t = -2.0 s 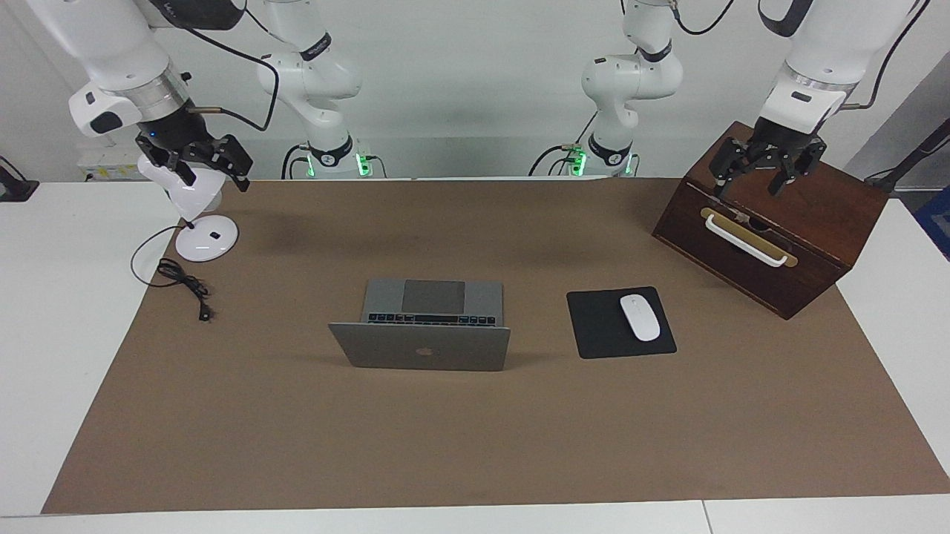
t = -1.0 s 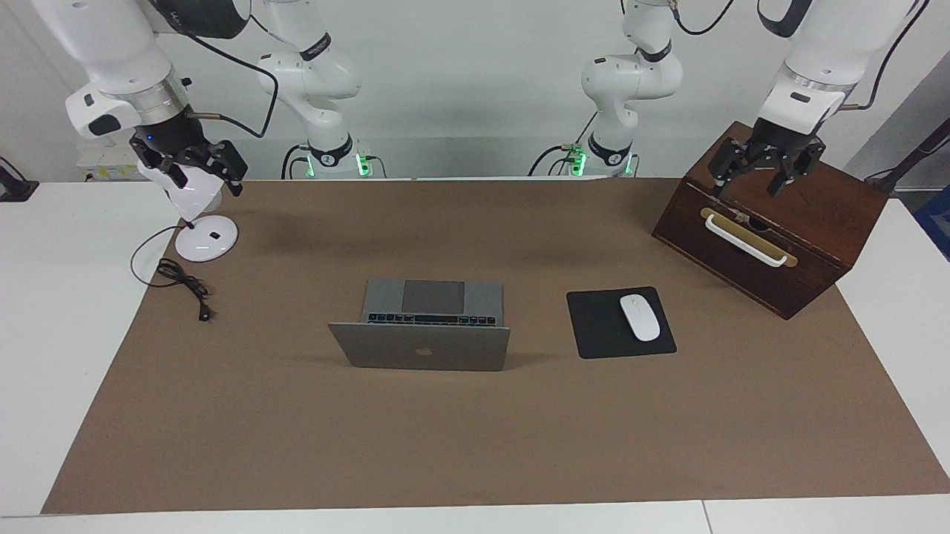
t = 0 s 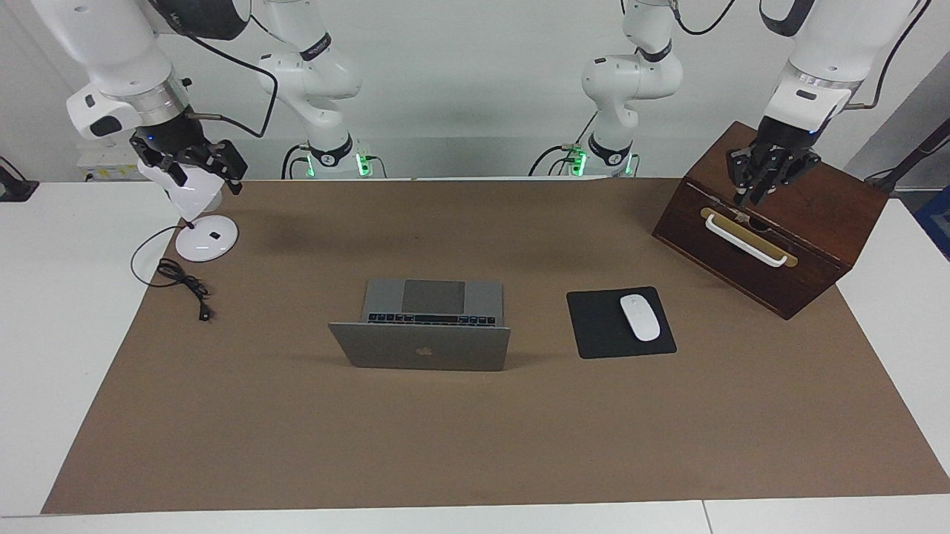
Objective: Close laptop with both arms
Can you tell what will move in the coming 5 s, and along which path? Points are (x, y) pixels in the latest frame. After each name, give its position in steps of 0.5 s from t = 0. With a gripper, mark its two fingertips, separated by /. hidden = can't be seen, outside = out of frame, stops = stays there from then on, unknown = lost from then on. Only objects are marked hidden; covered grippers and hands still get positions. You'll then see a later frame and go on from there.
robot's left gripper: (740, 201)/(757, 200) (753, 206)/(754, 206) (744, 219)/(744, 219) (671, 240)/(672, 240) (615, 245)/(615, 245) (562, 257)/(562, 257) (527, 281)/(527, 281) (507, 294)/(508, 294) (500, 301)/(500, 301) stops
robot's right gripper: (185, 182)/(235, 191) (175, 187)/(226, 195) (164, 254)/(197, 258) (205, 308)/(206, 308) (256, 363)/(256, 363) (297, 375)/(298, 375) (350, 374)/(350, 374) (398, 371)/(399, 371) (412, 361)/(412, 361) (414, 355)/(414, 355) (424, 347)/(424, 348)

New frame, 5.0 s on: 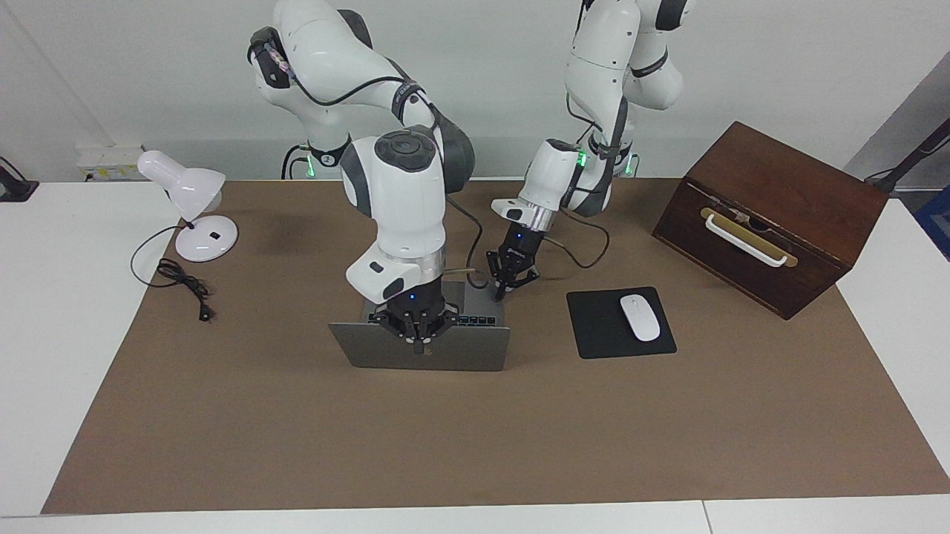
robot's right gripper: (422, 348)/(423, 348) (434, 336)/(434, 337) (445, 318)/(445, 318) (429, 297)/(429, 297) (425, 284)/(426, 284) (416, 281)/(417, 281) (414, 282)/(414, 282) (416, 286)/(416, 286) (416, 291)/(416, 291) (416, 292)/(416, 292) (411, 285)/(412, 285)

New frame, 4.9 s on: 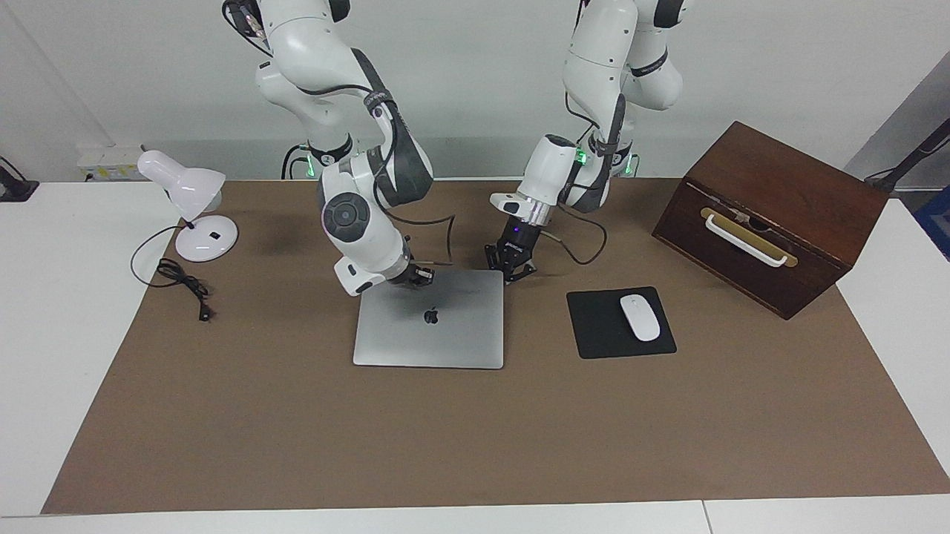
robot's left gripper: (496, 294)/(496, 294) (496, 294)/(496, 294) (496, 293)/(497, 294) (503, 284)/(503, 284) (521, 260)/(522, 261) (567, 234)/(575, 238) (625, 226)/(668, 235) (705, 214)/(750, 218) (745, 187)/(796, 188) (734, 203)/(784, 204) (727, 201)/(775, 203)
robot's right gripper: (413, 286)/(414, 286) (403, 284)/(403, 284) (373, 290)/(373, 290) (334, 288)/(358, 291) (270, 267)/(317, 274) (203, 246)/(255, 251) (188, 222)/(241, 227) (191, 208)/(243, 213) (209, 210)/(259, 213) stops

